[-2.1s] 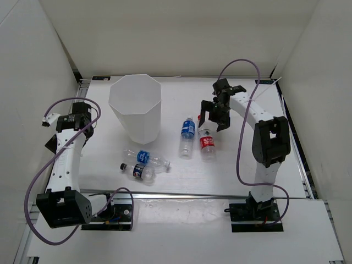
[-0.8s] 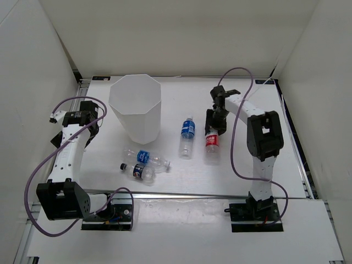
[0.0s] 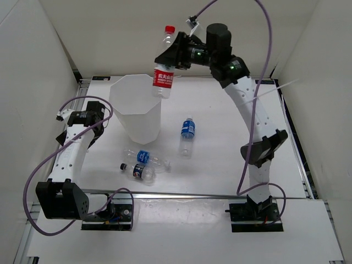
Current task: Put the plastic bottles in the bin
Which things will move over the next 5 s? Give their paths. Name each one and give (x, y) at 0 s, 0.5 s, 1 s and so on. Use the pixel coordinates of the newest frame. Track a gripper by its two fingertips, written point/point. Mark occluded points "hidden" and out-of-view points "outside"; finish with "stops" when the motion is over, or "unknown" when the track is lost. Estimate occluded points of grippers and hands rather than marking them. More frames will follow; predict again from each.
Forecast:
red-label bottle with red cap: (164, 65) (151, 70) (141, 104) (141, 113) (142, 113) (142, 113) (142, 113) (142, 113) (140, 113) (135, 111) (139, 109)
blue-label bottle with white cap: (187, 138) (187, 138) (187, 138) (187, 138) (191, 139) (191, 115) (178, 49) (145, 75) (140, 113) (138, 123) (137, 123)
robot's left gripper: (71, 156)/(86, 143) (77, 154)/(92, 142) (77, 155)/(93, 143) (77, 155)/(93, 143) (77, 155)/(93, 143) (78, 155)/(94, 144) (79, 155)/(96, 144) (80, 155)/(97, 144) (78, 155)/(95, 142) (103, 157)/(117, 142) (129, 180)/(136, 164)
robot's right gripper: (156, 59)/(162, 62) (142, 67)/(149, 68) (159, 71)/(177, 73) (190, 104)/(206, 110) (182, 128)/(198, 131) (188, 122)/(197, 124) (170, 34)/(175, 38) (138, 65)/(145, 67) (144, 78)/(161, 77) (173, 75)/(192, 76) (180, 91)/(199, 91)

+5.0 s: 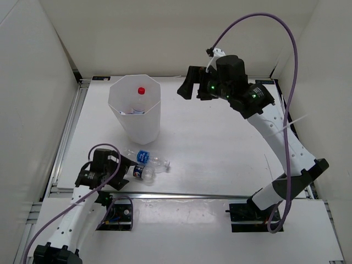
red-label bottle with red cap: (139, 109) (142, 111) (142, 111) (142, 111) (142, 111) (143, 111) stops
small Pepsi bottle with black cap: (139, 172) (137, 173) (134, 166) (120, 138) (124, 112) (134, 102) (136, 108) stops
robot's left gripper: (128, 180)/(136, 164) (133, 181)/(138, 164) (133, 178)/(136, 167) (113, 138)/(119, 127) (100, 77)/(109, 67) (107, 89)/(122, 76) (122, 164)/(128, 147) (125, 170)/(131, 153) (124, 157)/(131, 141) (126, 157)/(134, 142) (128, 164)/(135, 150)
robot's right gripper: (179, 91)/(198, 90) (188, 95)/(206, 95) (187, 100)/(204, 100) (186, 100)/(204, 100) (193, 95)/(210, 97) (200, 99)/(217, 103) (198, 99)/(214, 103) (196, 100)/(211, 104) (195, 101)/(210, 105) stops

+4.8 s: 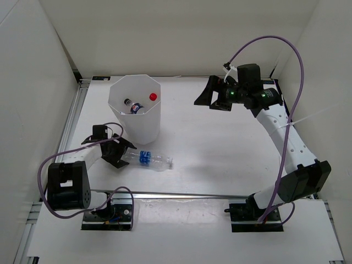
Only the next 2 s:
clear Aquafina bottle with blue label: (147, 159) (145, 144) (136, 116) (126, 86) (130, 100)
robot's left gripper: (128, 163)/(135, 149) (126, 157)/(133, 144) (106, 96)/(116, 85) (91, 71)/(103, 58) (84, 89)/(101, 74)
robot's right gripper: (195, 102)/(209, 107) (195, 103)/(209, 107) (195, 105)/(209, 109) (195, 105)/(210, 109) (201, 104)/(218, 108)

